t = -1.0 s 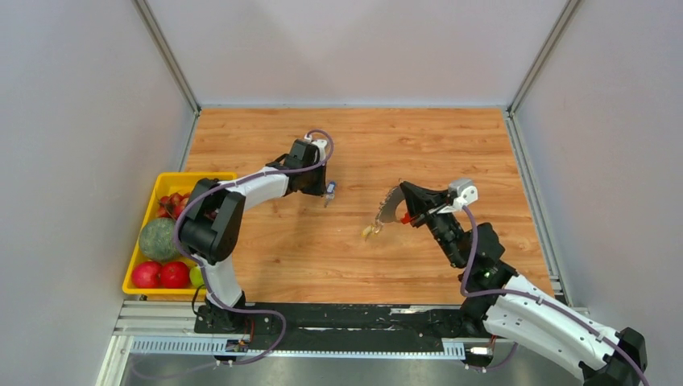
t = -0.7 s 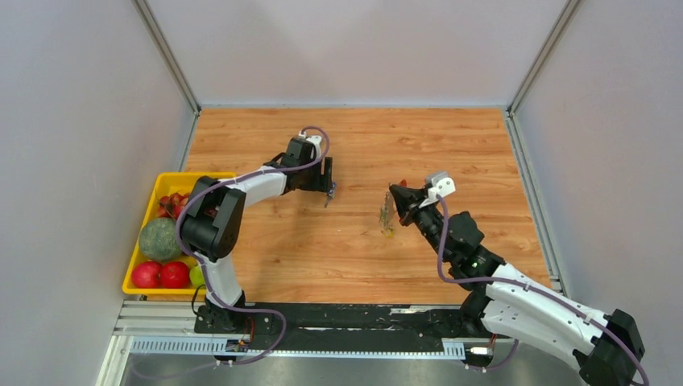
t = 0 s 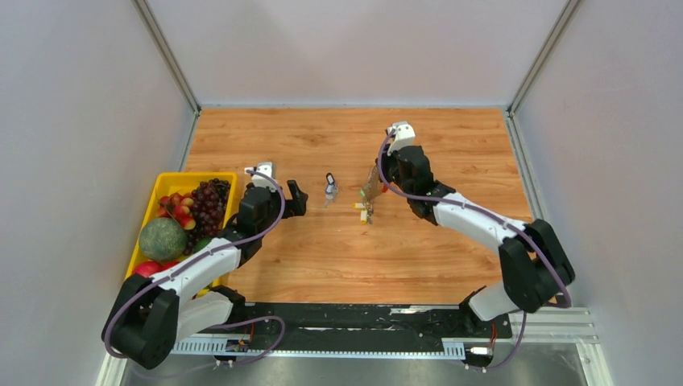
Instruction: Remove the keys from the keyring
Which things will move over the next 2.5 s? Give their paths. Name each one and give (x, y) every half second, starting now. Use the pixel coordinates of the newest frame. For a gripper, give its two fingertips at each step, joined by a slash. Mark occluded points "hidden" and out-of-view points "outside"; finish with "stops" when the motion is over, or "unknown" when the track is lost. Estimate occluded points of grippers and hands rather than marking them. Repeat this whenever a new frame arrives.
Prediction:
robot's right gripper: (378, 159)/(378, 159) (378, 148)/(380, 148) (382, 163)/(406, 162) (415, 172)/(442, 176) (440, 187)/(467, 190) (440, 194)/(468, 198)

